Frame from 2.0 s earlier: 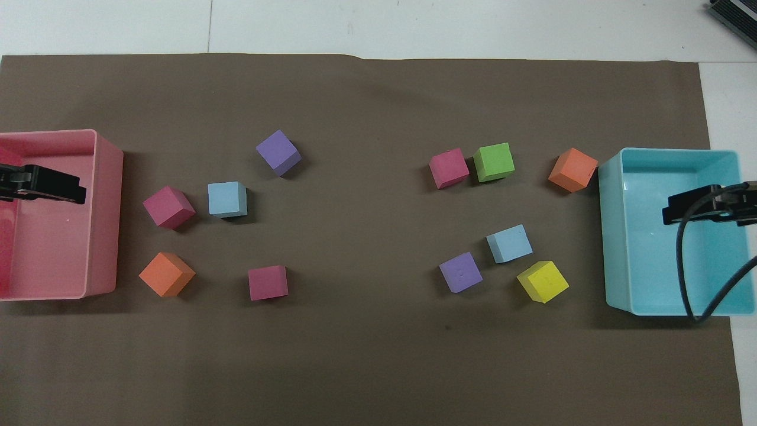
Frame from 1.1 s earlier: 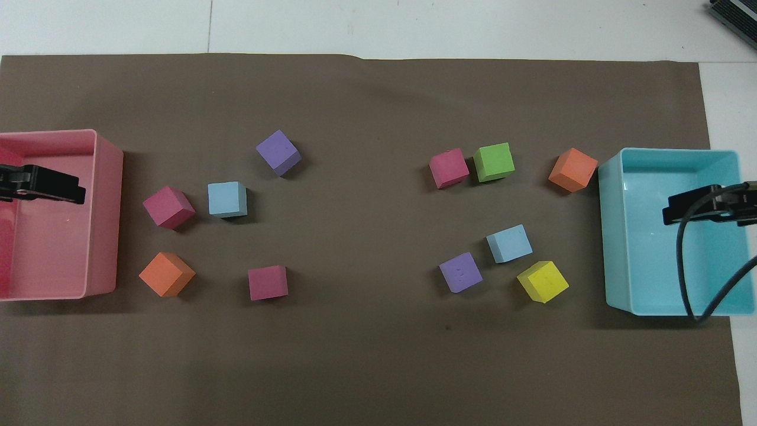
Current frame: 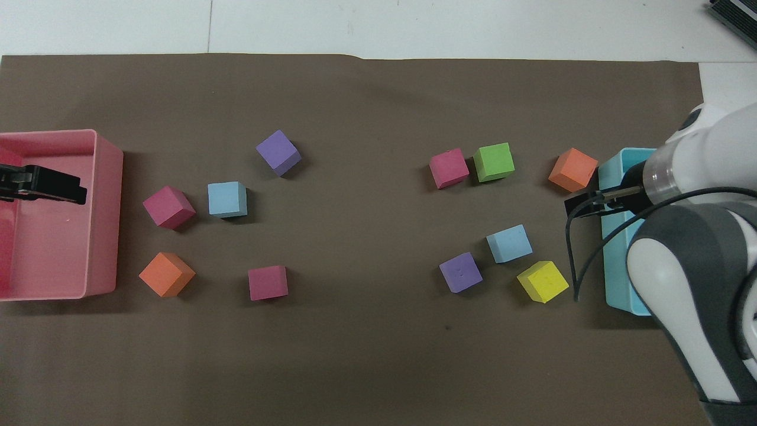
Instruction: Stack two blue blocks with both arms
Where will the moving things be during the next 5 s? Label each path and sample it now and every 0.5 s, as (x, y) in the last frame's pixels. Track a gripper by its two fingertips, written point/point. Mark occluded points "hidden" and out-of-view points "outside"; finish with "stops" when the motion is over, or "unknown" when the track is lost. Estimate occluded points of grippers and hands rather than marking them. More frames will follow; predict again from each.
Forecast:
light blue block: (510, 244) (510, 244) (510, 244) (510, 244) (510, 244) (510, 242) (514, 231) (521, 215) (488, 207) (425, 209) hidden
robot's right gripper: (623, 202)/(570, 211) (578, 195)/(535, 215) (537, 217)/(501, 237) (529, 226)/(495, 246) (524, 232)/(491, 251) (518, 237)/(495, 249) (523, 226)/(499, 237) (537, 212)/(510, 219) (498, 208)/(470, 214) (430, 211)/(403, 217) (390, 214)/(364, 219)

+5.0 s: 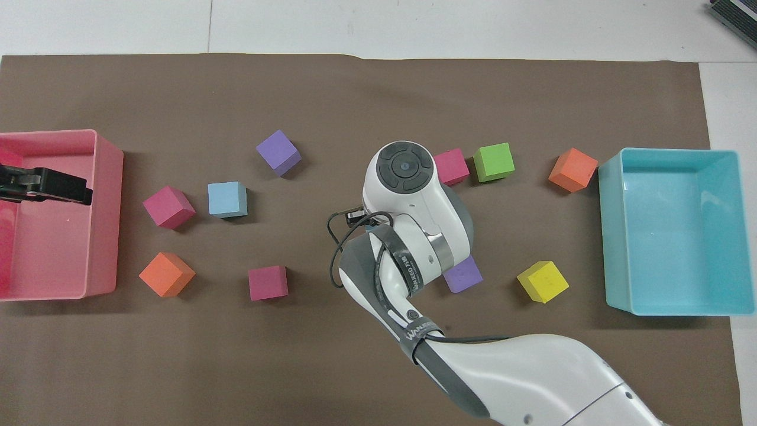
light blue block: (227, 199) (227, 199) (227, 199) (227, 199) (227, 199) (227, 199) (227, 199) (227, 199) (228, 199) (229, 194) (239, 182)
robot's left gripper: (80, 195)/(14, 194) (84, 195)/(18, 194) (92, 194)/(26, 191) (116, 188)/(54, 187) (170, 179)/(115, 180) (228, 174)/(182, 176) (237, 178)/(193, 181) (245, 191)/(203, 193) (239, 196)/(213, 197) (240, 191)/(214, 192) (253, 174)/(223, 177)
robot's right gripper: (391, 214)/(365, 219) (375, 221)/(350, 226) (368, 223)/(343, 229) (378, 216)/(338, 224) (392, 194)/(349, 200) (418, 180)/(373, 174) (415, 183)/(382, 172) (396, 200)/(395, 199) (391, 207)/(391, 207) stops

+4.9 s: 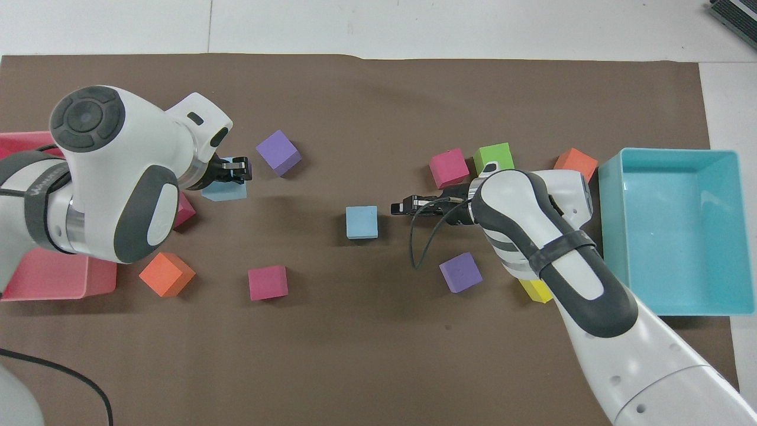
light blue block: (224, 179) (309, 195) (337, 200) hidden hidden hidden hidden hidden hidden (362, 220) (362, 220)
robot's left gripper: (240, 174)/(210, 177) (323, 190)/(294, 193) (356, 197)/(328, 198) (369, 209)/(341, 210) (369, 212)/(342, 213) (373, 216)/(346, 216) (375, 218)/(348, 218) (375, 219)/(348, 219) (384, 216)/(340, 216) (382, 210)/(336, 211) (342, 204)/(291, 208)

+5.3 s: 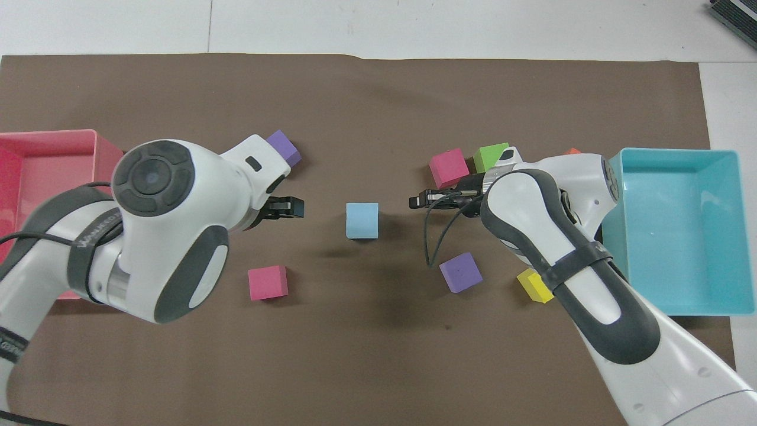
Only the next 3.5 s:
robot's left gripper: (286, 208)/(236, 209) (184, 194)/(129, 192) (118, 172)/(53, 173) (74, 182)/(5, 180) (79, 191)/(10, 189) stops
robot's right gripper: (411, 202)/(410, 202) (480, 189)/(459, 190) (561, 190)/(518, 190) (623, 182)/(575, 183) (681, 192)/(627, 190) (741, 204)/(676, 202) (752, 205)/(684, 204) outside/(690, 203)

